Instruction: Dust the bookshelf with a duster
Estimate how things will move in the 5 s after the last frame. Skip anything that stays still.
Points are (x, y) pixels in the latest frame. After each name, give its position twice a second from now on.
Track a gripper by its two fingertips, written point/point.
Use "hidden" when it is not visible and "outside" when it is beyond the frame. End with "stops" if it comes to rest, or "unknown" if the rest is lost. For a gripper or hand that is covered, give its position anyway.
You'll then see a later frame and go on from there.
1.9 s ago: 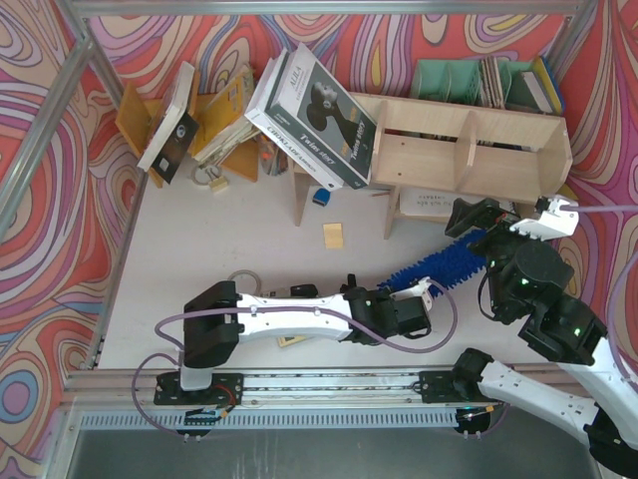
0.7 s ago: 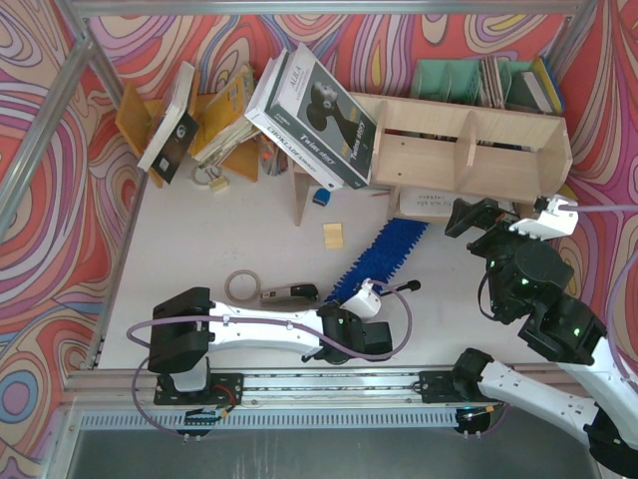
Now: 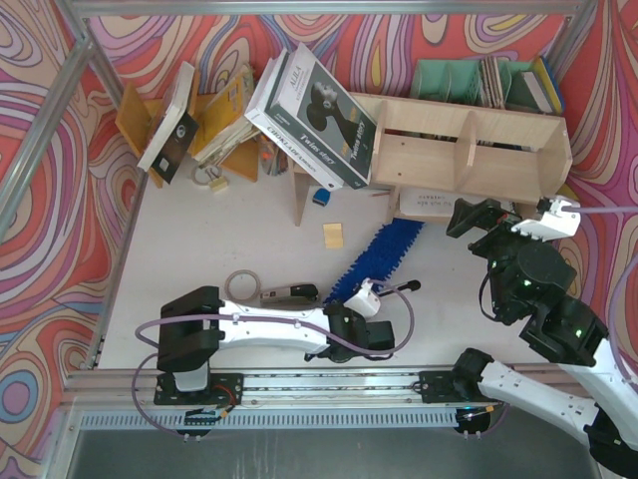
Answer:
blue fluffy duster: (365, 270) (363, 270) (364, 269) (364, 268) (367, 268) (362, 269) (363, 269) (366, 269) (369, 264) (372, 260) (367, 257)
robot's left gripper: (317, 327)/(325, 333) (317, 325)/(324, 331) (316, 325)/(323, 331) (317, 323)/(325, 329) (317, 325)/(324, 332) (317, 318)/(324, 324) (317, 319)/(325, 325) (313, 325)/(319, 331) (300, 322)/(306, 330) (295, 318)/(301, 327) (279, 301)/(287, 309)
robot's right gripper: (461, 201)/(502, 216) (462, 202)/(503, 217) (462, 202)/(503, 216) (460, 200)/(501, 215) (457, 199)/(498, 214) (445, 209)/(489, 217) (437, 215)/(482, 214) (438, 215)/(483, 214) (442, 214)/(488, 214) stops

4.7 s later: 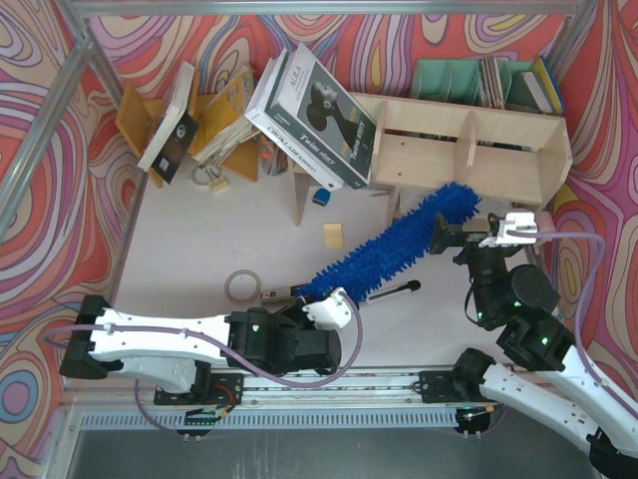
blue fluffy duster: (371, 256) (364, 258) (358, 260) (358, 259) (369, 256) (355, 274) (329, 269) (309, 259) (297, 243) (291, 231) (340, 230)
robot's left gripper: (291, 308)/(298, 317) (273, 307)/(280, 314) (284, 326)/(292, 333) (294, 330)/(301, 337) (306, 319)/(313, 326) (287, 340)/(294, 348) (263, 348)/(272, 353) (270, 336)/(279, 340) (270, 312)/(280, 315) (264, 302)/(273, 305) (307, 295)/(316, 299)

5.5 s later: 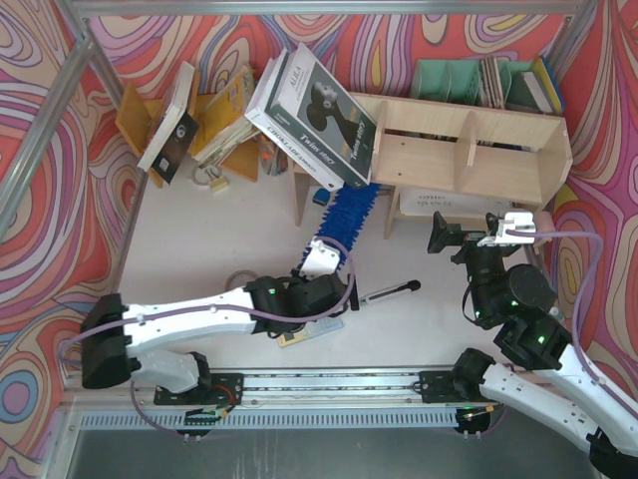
blue fluffy duster: (334, 233) (319, 229) (318, 227) (349, 230) (348, 244) (345, 244) (344, 239) (339, 271) (338, 257) (336, 276) (337, 263)
robot's left gripper: (303, 295)/(312, 299) (258, 296)/(268, 299) (290, 291)/(300, 295) (322, 296)/(331, 301) (313, 312)/(322, 317) (306, 315)/(315, 320) (306, 307)/(315, 311) (296, 333)/(304, 339) (295, 323)/(304, 329) (292, 340)/(300, 345) (291, 319)/(300, 325)

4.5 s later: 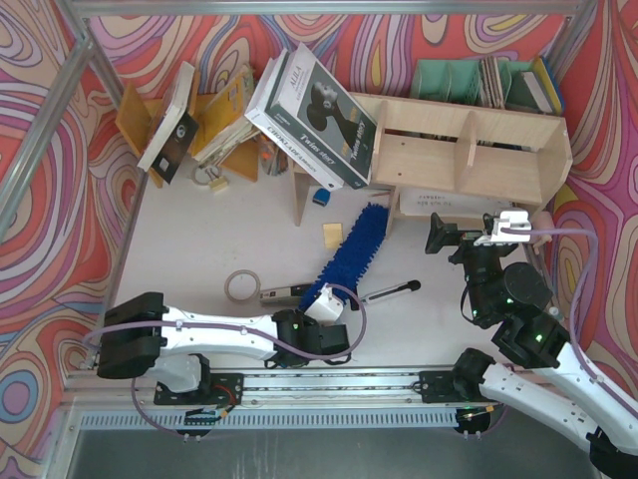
blue fluffy duster: (336, 277) (337, 263) (337, 260) (328, 257) (300, 239) (287, 238) (293, 246) (291, 234) (294, 243) (293, 240) (296, 245)
robot's left gripper: (292, 340)/(300, 345) (291, 319)/(300, 324) (294, 330)/(302, 335) (292, 324)/(301, 329) (269, 306)/(278, 310) (253, 310)/(262, 313) (261, 325)/(270, 328) (259, 301)/(269, 304) (263, 318)/(272, 321) (263, 305)/(273, 308) (263, 307)/(273, 310)

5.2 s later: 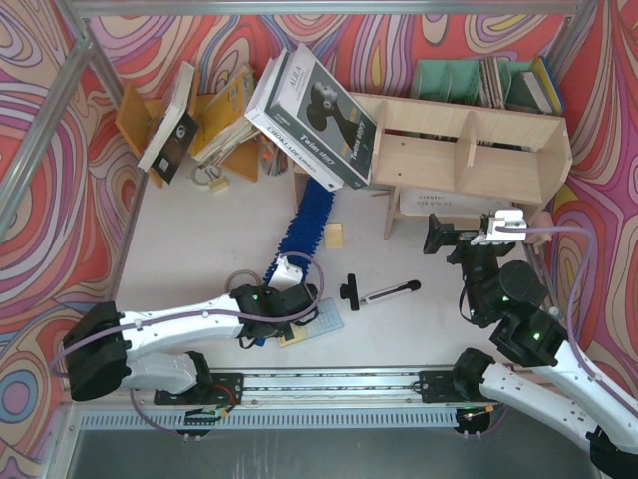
blue fluffy duster: (297, 247) (294, 240) (287, 234) (294, 247) (282, 239) (274, 243) (283, 255) (300, 261) (308, 258) (316, 256) (341, 194)
robot's left gripper: (264, 319)/(273, 323) (267, 313)/(276, 315) (262, 306)/(272, 309) (265, 326)/(274, 329) (256, 306)/(266, 308) (243, 309)/(253, 312) (239, 323)/(249, 327) (258, 327)/(267, 334) (257, 324)/(265, 331) (248, 324)/(256, 332) (267, 274)/(276, 283)

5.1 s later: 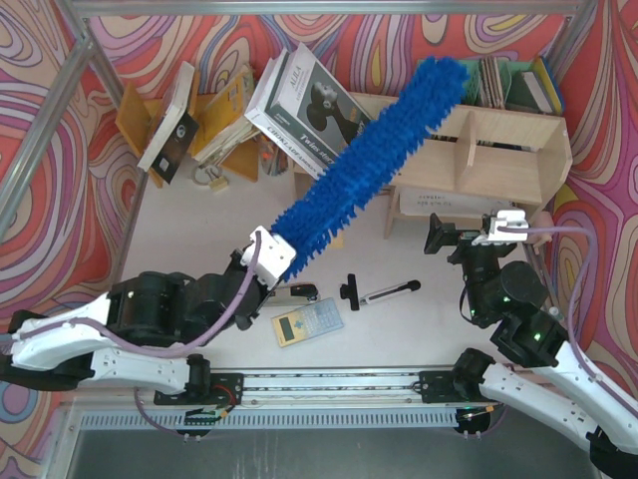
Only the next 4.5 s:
blue fluffy duster: (344, 186) (302, 134) (337, 181) (306, 131) (203, 117) (236, 164) (264, 209) (271, 231) (260, 211) (250, 192)
robot's left gripper: (268, 267)/(278, 276) (247, 229)/(258, 235) (281, 251)/(290, 257) (268, 230)/(279, 236) (203, 217)/(216, 217) (228, 248)/(239, 250) (244, 278)/(254, 280) (251, 306)/(261, 307) (249, 287)/(259, 288) (244, 269)/(254, 270)

